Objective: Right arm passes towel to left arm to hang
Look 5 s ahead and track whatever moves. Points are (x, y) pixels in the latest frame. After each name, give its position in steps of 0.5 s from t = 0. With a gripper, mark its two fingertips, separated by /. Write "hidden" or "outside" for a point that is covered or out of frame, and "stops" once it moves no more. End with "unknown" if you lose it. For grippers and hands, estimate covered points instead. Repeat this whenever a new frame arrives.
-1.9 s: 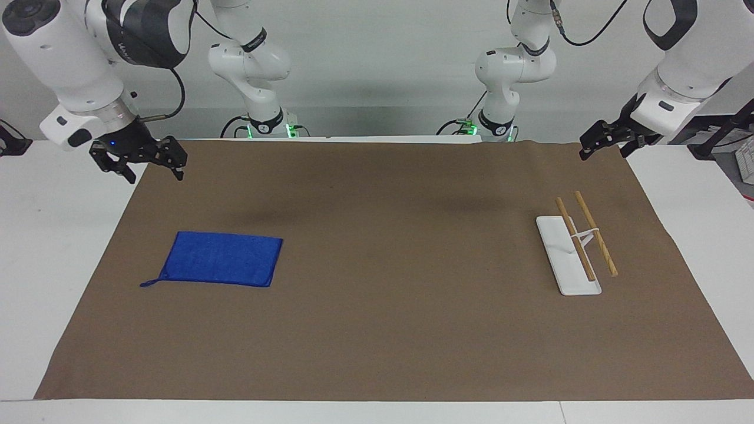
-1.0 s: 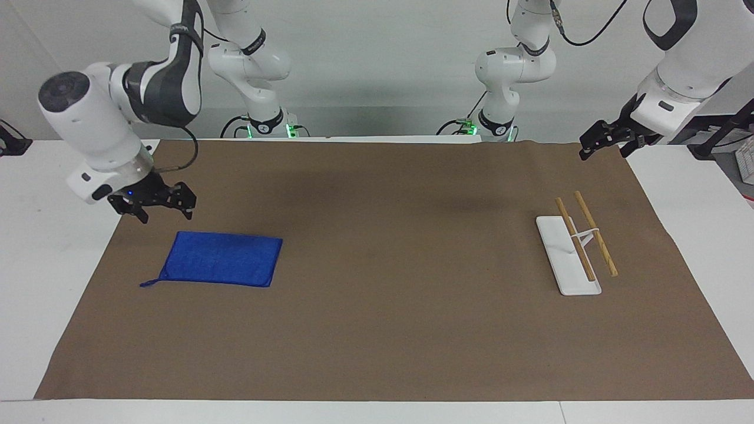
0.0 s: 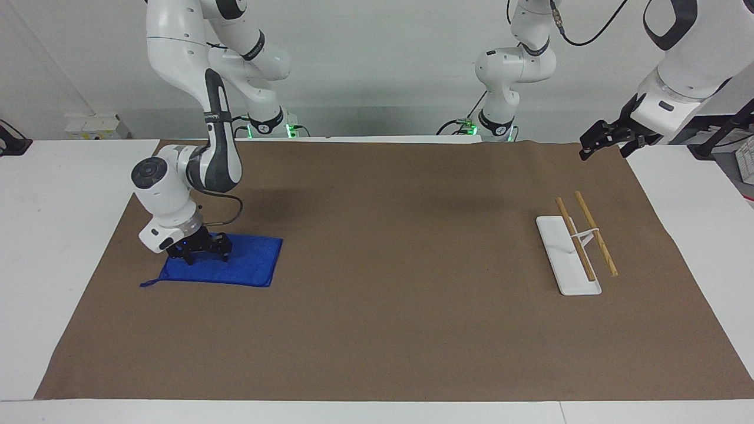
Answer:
blue towel: (222, 259) (221, 259) (240, 245) (292, 214) (380, 192) (452, 184) stops
robot's left gripper: (585, 156)/(623, 153) (585, 156)/(623, 153) (585, 156)/(623, 153) (585, 156)/(623, 153) (583, 159)/(617, 150) (526, 179)/(537, 155) (514, 192)/(502, 166) (498, 201)/(482, 175) (487, 203)/(473, 182) (474, 208)/(466, 195) (470, 203)/(470, 202)
robot's right gripper: (192, 264)/(225, 261) (202, 265)/(216, 263) (211, 250)/(214, 249) (284, 211)/(287, 212) (372, 185)/(374, 186) (439, 176)/(440, 178) (446, 177)/(447, 179) stops

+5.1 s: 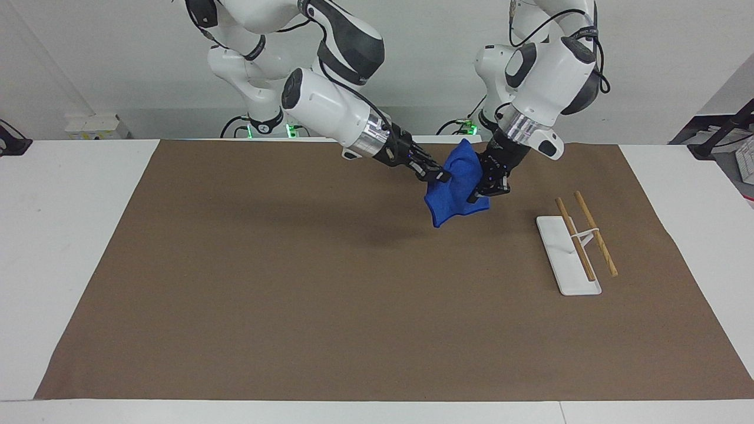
blue towel: (457, 186) (459, 188) (491, 217) (533, 228) (572, 233) (593, 236) (600, 235) (606, 233) (607, 233) (593, 237) (588, 242)
robot's left gripper: (470, 203)/(470, 202) (470, 203)/(470, 202) (484, 207)/(484, 206) (547, 221)/(546, 220) (594, 226)/(594, 225) (626, 228)/(626, 228) (635, 228)/(634, 227) (644, 226)/(644, 226) (649, 225)/(648, 224) (630, 229)/(629, 228) (628, 231)/(623, 224)
robot's right gripper: (446, 176)/(447, 178) (444, 175)/(447, 179) (410, 183)/(432, 192) (296, 197)/(332, 199) (173, 186)/(212, 182) (148, 175)/(191, 175) (158, 175)/(201, 177) stops

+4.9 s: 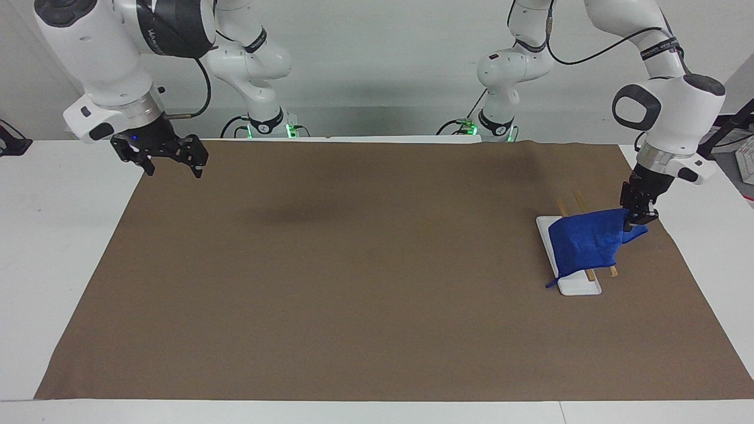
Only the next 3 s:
robot's left gripper: (627, 230)/(624, 226) (641, 231)/(628, 209) (653, 209)/(652, 186) (617, 163)/(643, 146) (597, 142)/(631, 131) (584, 148)/(620, 140) unknown

